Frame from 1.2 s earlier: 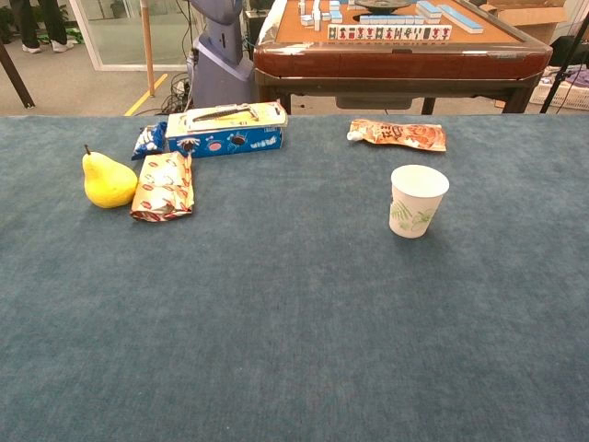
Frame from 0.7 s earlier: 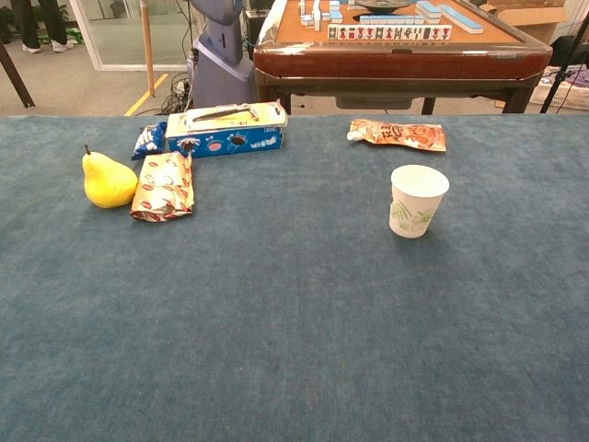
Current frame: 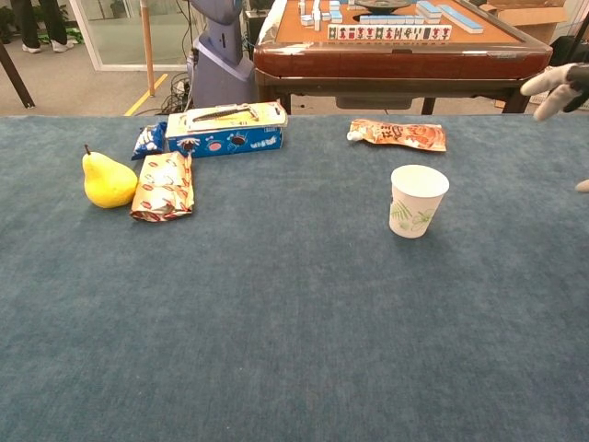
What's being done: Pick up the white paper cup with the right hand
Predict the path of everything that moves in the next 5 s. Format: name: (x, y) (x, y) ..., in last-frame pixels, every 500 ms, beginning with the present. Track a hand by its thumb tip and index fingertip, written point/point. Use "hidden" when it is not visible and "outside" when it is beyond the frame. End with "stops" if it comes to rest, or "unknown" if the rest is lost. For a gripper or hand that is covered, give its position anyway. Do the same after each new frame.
white paper cup with green floral print: (416, 200) (416, 200) (416, 200) (416, 200) (416, 200) (420, 197) (461, 189) (508, 192) (485, 209) (464, 218) (464, 220)
five-fingered robot hand: (577, 188)/(523, 91) (477, 199)/(428, 113) (426, 208)/(383, 131) (413, 214)/(373, 142) (415, 211)/(379, 149) (419, 203)/(389, 156) (459, 193)/(426, 157) (509, 202)/(467, 169) (496, 220)/(441, 169) (490, 226)/(430, 154) (511, 226)/(462, 150)

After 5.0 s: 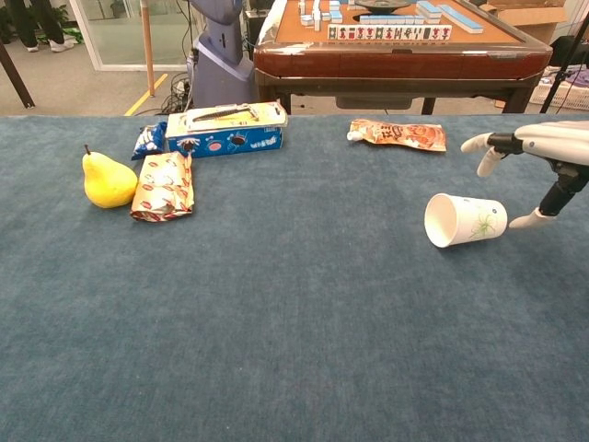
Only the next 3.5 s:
white paper cup with green floral print: (464, 220) (464, 220) (464, 220) (471, 209) (487, 189) (491, 185) (477, 201) (468, 211)
five-fingered robot hand: (511, 226)/(462, 150) (495, 241)/(457, 182) (488, 244)/(456, 197) (484, 224)/(463, 191) (502, 198)/(474, 177) (512, 188)/(475, 175) (506, 194)/(439, 167) (522, 184)/(445, 125)

